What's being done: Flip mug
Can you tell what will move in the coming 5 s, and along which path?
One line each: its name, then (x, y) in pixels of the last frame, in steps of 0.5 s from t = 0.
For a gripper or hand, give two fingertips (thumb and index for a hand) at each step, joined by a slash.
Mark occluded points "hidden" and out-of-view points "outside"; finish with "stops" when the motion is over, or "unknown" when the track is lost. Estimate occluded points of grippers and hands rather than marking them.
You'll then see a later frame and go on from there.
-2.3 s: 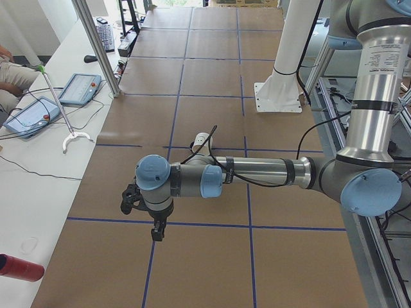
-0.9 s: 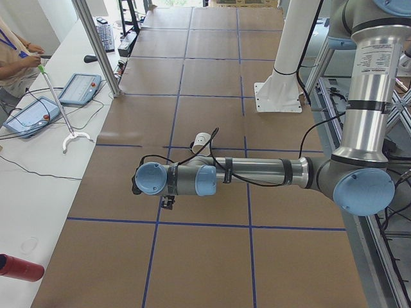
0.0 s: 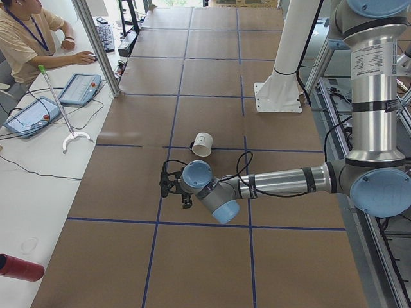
robot's left gripper: (185, 199)/(184, 178) (191, 176)/(189, 157) (187, 160)/(186, 142) (191, 151)/(192, 135) (195, 148)/(194, 132) (196, 148)/(194, 133) (198, 148)/(196, 134) (202, 146)/(200, 132) (205, 145)/(204, 132) (205, 140)/(204, 134) (204, 132)/(204, 130)

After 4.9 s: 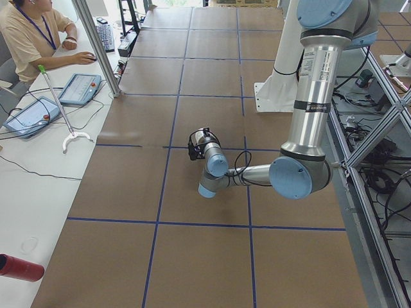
white mug with black handle: (202, 140) (200, 126) (198, 112) (196, 100) (198, 95) (199, 91) stops
robot's left gripper: (205, 134)/(205, 133) (203, 124)/(203, 123) (195, 109)/(194, 108) (193, 92)/(192, 91) (195, 84)/(195, 84) (195, 86)/(195, 86) (197, 84)/(196, 84) (198, 85)/(197, 85) (199, 86)/(198, 85) (201, 87)/(197, 84) (201, 78)/(193, 72)

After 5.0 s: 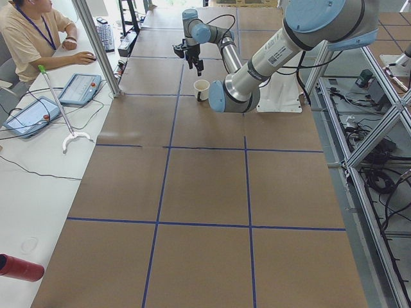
human hand (wearing a wristband) on the left: (64, 46)/(67, 49) (65, 43)/(68, 46) (70, 39)/(74, 41) (87, 34)/(93, 33) (92, 33)/(98, 30) (86, 34)/(92, 33) (82, 36)/(87, 36) (82, 39)/(86, 40) (81, 43)/(85, 45) stops
robot's left gripper: (200, 78)/(192, 71) (183, 82)/(177, 72) (144, 116)/(144, 103) (116, 190)/(127, 171) (132, 240)/(142, 214) (139, 215)/(144, 191) (132, 212)/(139, 189) (138, 213)/(144, 190) (147, 203)/(153, 181) (147, 204)/(153, 182) (154, 215)/(158, 192)

